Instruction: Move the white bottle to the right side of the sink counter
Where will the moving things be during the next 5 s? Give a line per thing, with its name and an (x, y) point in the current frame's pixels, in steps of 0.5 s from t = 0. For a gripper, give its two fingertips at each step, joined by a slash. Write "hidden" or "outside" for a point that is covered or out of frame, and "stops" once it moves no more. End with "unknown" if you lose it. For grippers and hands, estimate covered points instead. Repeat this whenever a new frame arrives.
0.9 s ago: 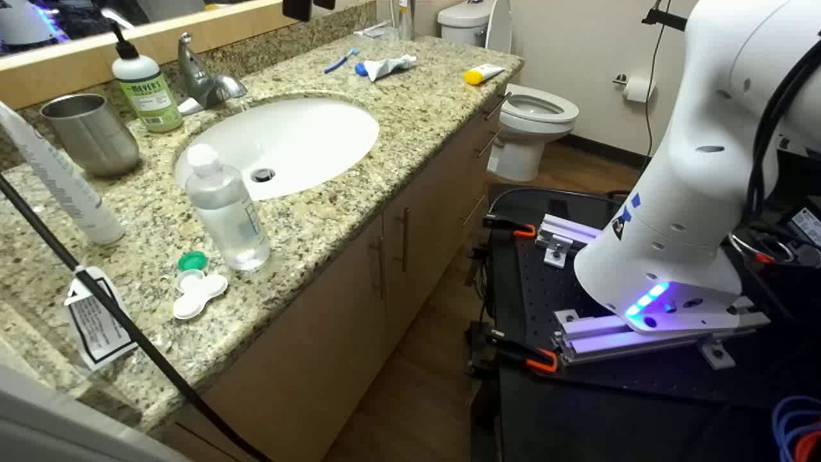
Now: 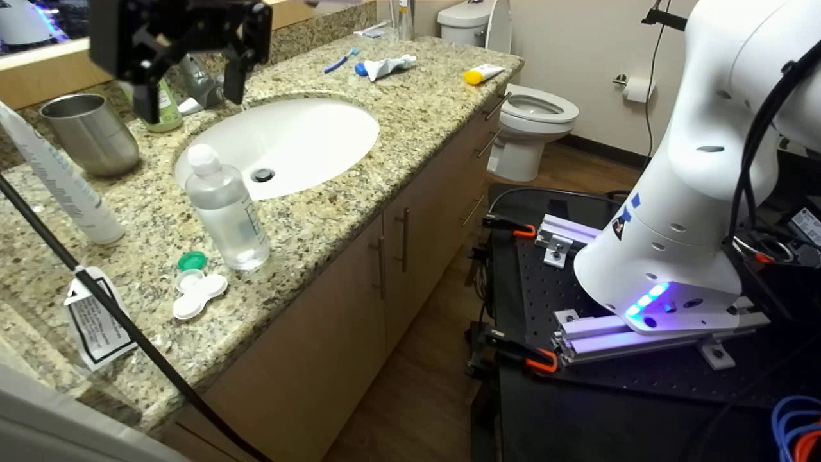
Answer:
black robot gripper: (148, 121)/(233, 103) (32, 121)/(157, 112) (4, 46)/(119, 44) (0, 19)/(111, 19) (0, 24)/(105, 25) (11, 65)/(127, 68) (4, 56)/(105, 58) (0, 64)/(100, 65) (0, 99)/(99, 99) (7, 117)/(90, 116) (29, 125)/(58, 123)

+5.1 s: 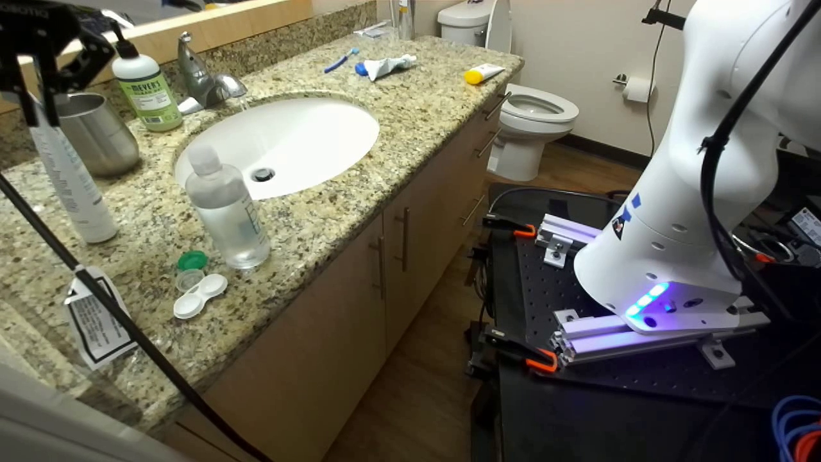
white tube-shaped bottle: (68, 173) (98, 117) (226, 3) hidden hidden hidden (385, 0) (385, 2) (413, 12) (438, 26) (445, 30)
black robot gripper: (32, 126)/(54, 124) (59, 77)/(74, 77) outside outside outside outside outside outside outside outside outside

